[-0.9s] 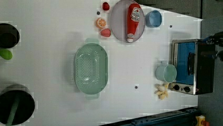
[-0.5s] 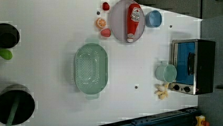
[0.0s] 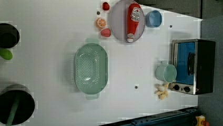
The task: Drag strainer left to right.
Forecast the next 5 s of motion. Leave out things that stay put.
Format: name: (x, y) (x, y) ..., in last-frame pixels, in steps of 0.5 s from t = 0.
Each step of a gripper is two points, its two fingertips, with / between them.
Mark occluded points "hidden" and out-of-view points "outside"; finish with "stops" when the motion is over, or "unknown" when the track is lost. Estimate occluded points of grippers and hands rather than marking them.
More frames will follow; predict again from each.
green oval strainer: (91, 69) (91, 69) (91, 69) (91, 68) (92, 68) (94, 67) (97, 68) (106, 69) (119, 67) (132, 65) (145, 64)
black robot gripper: outside outside (106, 70)/(114, 88) (91, 60)/(95, 78) (92, 60)/(95, 77) (94, 60)/(96, 76) (99, 60)/(101, 76) (110, 61)/(110, 76) (121, 60)/(122, 75) (134, 58)/(134, 73) (148, 57)/(148, 71)

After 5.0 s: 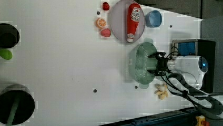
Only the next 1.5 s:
green oval strainer: (145, 64) (150, 65) stops
black robot gripper: (147, 57)/(147, 71) (150, 59)/(150, 72) (152, 60)/(155, 73) (168, 57)/(174, 73)

